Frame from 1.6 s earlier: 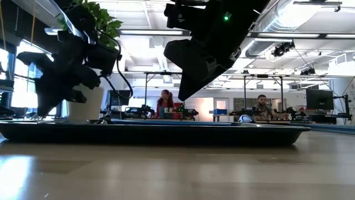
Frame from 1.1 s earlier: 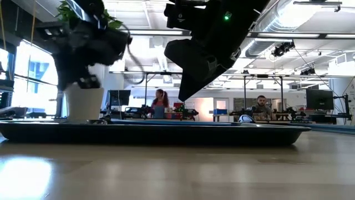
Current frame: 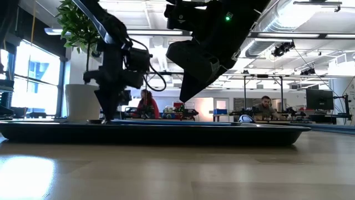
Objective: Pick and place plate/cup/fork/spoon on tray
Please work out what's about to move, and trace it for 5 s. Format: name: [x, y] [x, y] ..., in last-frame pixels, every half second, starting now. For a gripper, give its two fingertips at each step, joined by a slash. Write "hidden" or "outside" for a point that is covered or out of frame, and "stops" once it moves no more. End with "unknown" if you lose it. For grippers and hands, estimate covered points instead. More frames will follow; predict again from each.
robot's left gripper: [110, 120]/[109, 120] [116, 121]/[113, 121] [123, 118]/[120, 118] [124, 99]/[122, 100] [136, 67]/[136, 66] [139, 81]/[139, 80] [146, 76]/[146, 74] [151, 46]/[150, 45] stops
robot's right gripper: [183, 100]/[191, 94] [183, 100]/[191, 94] [183, 99]/[191, 94] [193, 85]/[200, 78] [225, 41]/[231, 36] [248, 48]/[249, 46] [263, 59]/[263, 59] [318, 49]/[316, 54] outside outside outside

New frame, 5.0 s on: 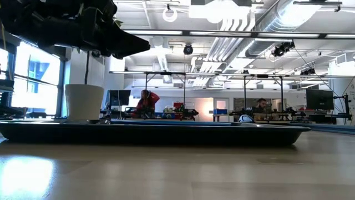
translucent blue cup: hidden hidden hidden [283, 41] [236, 75] [232, 86] [230, 95] stops
flat blue plate: [171, 123] [171, 123] [171, 123] [171, 123] [170, 123] [166, 123] [163, 123] stops
robot's left gripper: [151, 47]/[149, 44] [150, 54]/[148, 51] [149, 56]/[149, 54] [149, 55]/[149, 55] [147, 63]/[148, 63] [147, 65]/[147, 64] [146, 66]/[146, 65] [148, 63]/[148, 62] [141, 36]/[141, 36] [143, 43]/[143, 43] [130, 43]/[130, 43]
robot's right gripper: outside outside outside [270, 17]/[270, 17] [239, 70]/[239, 70] [237, 90]/[237, 90] [233, 90]/[234, 91] [218, 69]/[219, 72] [222, 20]/[222, 26] [241, 20]/[238, 27] [261, 20]/[257, 28]

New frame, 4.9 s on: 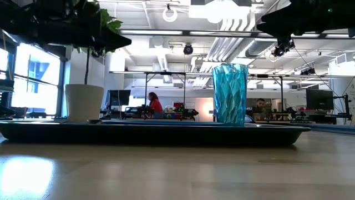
robot's left gripper: [133, 41]/[133, 41] [123, 50]/[123, 50] [119, 52]/[119, 52] [112, 57]/[112, 56] [108, 57]/[108, 57] [97, 46]/[97, 46] [98, 56]/[98, 56] [99, 61]/[99, 61] [99, 63]/[99, 63] [99, 60]/[99, 60] [100, 56]/[100, 56]
robot's right gripper: [261, 19]/[257, 27] [271, 32]/[266, 40] [277, 30]/[272, 38] [276, 33]/[270, 41] [287, 29]/[277, 39] [295, 33]/[284, 43] [285, 46]/[282, 49] [284, 49]/[284, 49] stops

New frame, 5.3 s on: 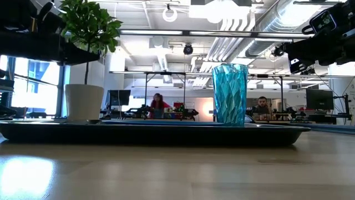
robot's left gripper: [100, 57]/[100, 57] [100, 43]/[100, 43] [99, 53]/[99, 53] [97, 50]/[97, 50] [97, 61]/[97, 61] [99, 63]/[99, 63] [96, 50]/[96, 50] [77, 41]/[77, 41] [60, 28]/[60, 28] [60, 19]/[60, 19] [63, 14]/[63, 14]

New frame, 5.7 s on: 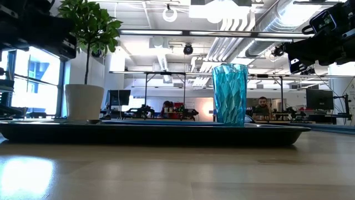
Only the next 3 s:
robot's left gripper: [73, 21]/[73, 21] [83, 40]/[83, 40] stops

